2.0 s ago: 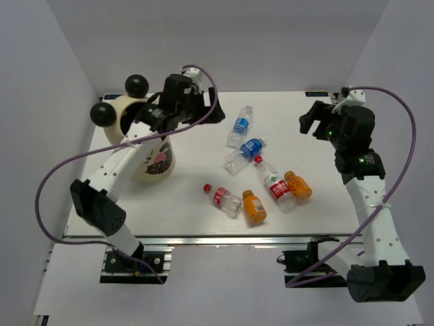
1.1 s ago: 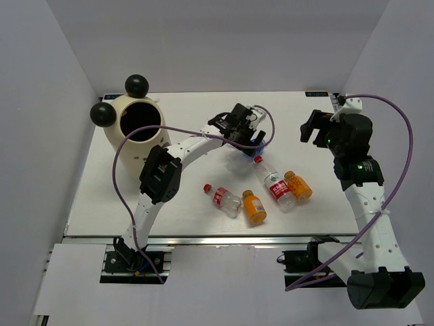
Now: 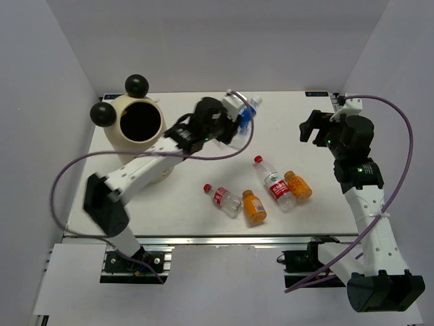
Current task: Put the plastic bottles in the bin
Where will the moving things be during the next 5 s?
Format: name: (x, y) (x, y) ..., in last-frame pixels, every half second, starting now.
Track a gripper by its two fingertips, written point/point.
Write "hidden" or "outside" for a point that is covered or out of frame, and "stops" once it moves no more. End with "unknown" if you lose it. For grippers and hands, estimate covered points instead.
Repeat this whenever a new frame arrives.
clear bottle with dark blue label: (244, 122) (146, 83) (139, 90) hidden hidden hidden hidden hidden hidden hidden hidden
small cola bottle with red cap: (224, 200) (224, 200) (224, 200) (224, 200) (224, 200) (224, 200) (224, 200) (223, 199) (219, 190) hidden (141, 106)
orange juice bottle: (298, 186) (298, 186) (298, 186) (298, 186) (298, 186) (298, 186) (298, 186) (298, 186) (299, 185) (302, 181) (304, 177)
orange juice bottle: (254, 207) (254, 207) (254, 207) (254, 207) (254, 207) (254, 207) (254, 207) (255, 207) (268, 200) stops
robot's left gripper: (227, 124)/(236, 131) (137, 96)/(152, 98) (130, 103)/(145, 104) (128, 106)/(155, 107) (159, 86)/(183, 86) (198, 152)/(220, 147) (200, 191)/(220, 182) (212, 199)/(231, 191) (207, 181)/(221, 177) (157, 94)/(178, 97) (125, 93)/(144, 98)
robot's right gripper: (301, 124)/(325, 126) (298, 125)/(320, 126) (297, 125)/(320, 126) (299, 126)/(322, 128) (264, 150)/(282, 142) (266, 155)/(286, 150) (287, 140)/(311, 143) (297, 140)/(321, 145) (298, 140)/(322, 145) (300, 137)/(324, 143) (302, 138)/(326, 143)

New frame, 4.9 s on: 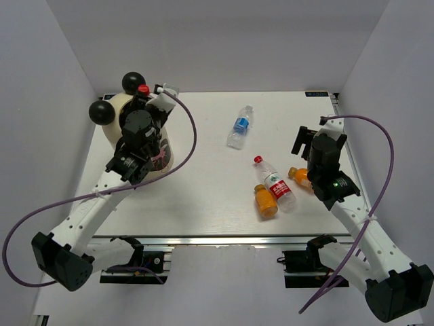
clear bottle with light blue label: (241, 127) (241, 127) (241, 127) (241, 127) (241, 127) (241, 127) (214, 94) (168, 75) (148, 88) (147, 103) hidden
orange juice bottle: (304, 178) (307, 172) (308, 167) (307, 161) (307, 161) (308, 163) (308, 167) (306, 172) (306, 174) (306, 172) (307, 169)
robot's left gripper: (135, 96)/(154, 101) (122, 91)/(149, 98) (147, 73)/(175, 78) (222, 102)/(240, 109) (232, 111)/(250, 116) (238, 124)/(247, 127) (230, 102)/(239, 106) (151, 65)/(165, 71) (137, 88)/(150, 93) (136, 99)/(159, 110) (138, 98)/(161, 109)

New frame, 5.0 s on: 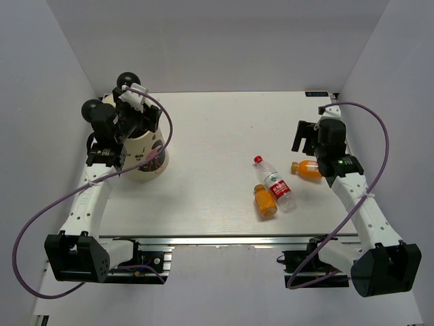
orange juice bottle: (307, 169) (308, 165) (308, 162) (308, 166) (310, 172) (309, 158) (284, 124) (274, 110) (273, 107) (266, 102) (205, 93)
robot's left gripper: (138, 98)/(161, 109) (145, 66)/(167, 71) (189, 106)/(207, 109) (184, 105)/(203, 109) (185, 105)/(204, 110) (197, 102)/(214, 107) (247, 120)/(257, 128) (268, 122)/(276, 131) (272, 121)/(276, 125) (258, 112)/(265, 117) (195, 106)/(208, 108)
robot's right gripper: (296, 139)/(319, 142) (296, 141)/(319, 144) (306, 151)/(326, 161) (307, 150)/(323, 163) (310, 158)/(324, 172) (308, 146)/(320, 155) (274, 110)/(284, 112) (272, 96)/(280, 100) (272, 93)/(279, 97) (274, 92)/(285, 99) (295, 91)/(308, 101)

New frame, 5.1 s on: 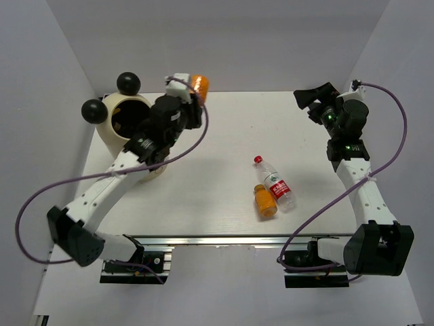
orange juice bottle: (198, 92) (137, 107) (134, 106) hidden hidden hidden hidden hidden hidden hidden hidden
large clear bottle with red label: (276, 185) (276, 185) (276, 185) (276, 185) (276, 185) (276, 185) (276, 185) (277, 182) (276, 162) (264, 153) (256, 152)
robot's left gripper: (188, 107)/(201, 108) (132, 125)/(145, 121) (126, 125)/(139, 122) (126, 122)/(143, 117) (130, 119)/(153, 113) (174, 113)/(193, 112) (199, 125)/(216, 126) (201, 130)/(218, 129) (213, 133)/(228, 132) (241, 124)/(255, 126) (250, 124)/(256, 125)
robot's right gripper: (295, 91)/(308, 102) (296, 96)/(308, 107) (297, 95)/(309, 107) (300, 94)/(313, 105) (300, 95)/(313, 105) (279, 119)/(299, 123) (268, 177)/(287, 176) (267, 181)/(284, 178) (269, 168)/(282, 165) (251, 153)/(260, 146) (246, 154)/(255, 145)

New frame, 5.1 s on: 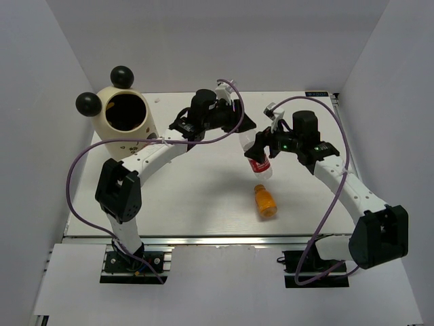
large clear bottle with red label: (255, 151) (214, 129) hidden hidden hidden (135, 125) hidden (134, 125) (134, 125) (134, 125) hidden
orange juice bottle: (265, 201) (265, 201) (265, 201) (265, 201) (265, 201) (265, 201) (262, 195) (252, 172) (247, 144) (239, 135) (186, 106)
robot's left gripper: (249, 124)/(255, 124) (214, 110)/(224, 111) (137, 86)/(150, 85) (109, 73)/(122, 73) (114, 98)/(140, 95) (134, 76)/(160, 74) (171, 95)/(191, 94) (206, 116)/(222, 117) (240, 130)/(254, 132) (245, 122)/(252, 123) (178, 85)/(190, 85)
robot's right gripper: (244, 153)/(257, 142) (249, 145)/(263, 132) (250, 143)/(265, 130) (250, 142)/(265, 130) (254, 158)/(270, 152) (259, 197)/(278, 195) (258, 206)/(274, 205) (248, 187)/(261, 183) (238, 154)/(252, 150) (234, 148)/(249, 144) (239, 144)/(255, 139)

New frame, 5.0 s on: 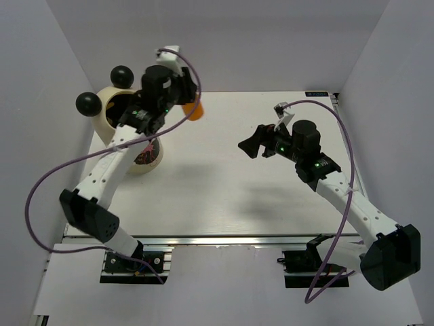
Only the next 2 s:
orange juice bottle: (192, 106) (128, 107) hidden hidden hidden
robot's left gripper: (185, 86)/(197, 87) (110, 85)/(125, 83) (114, 95)/(128, 94) (111, 103)/(137, 100) (123, 98)/(149, 96)
robot's right gripper: (239, 143)/(254, 139) (240, 146)/(255, 142) (239, 148)/(254, 143) (239, 153)/(254, 147) (239, 153)/(255, 149)

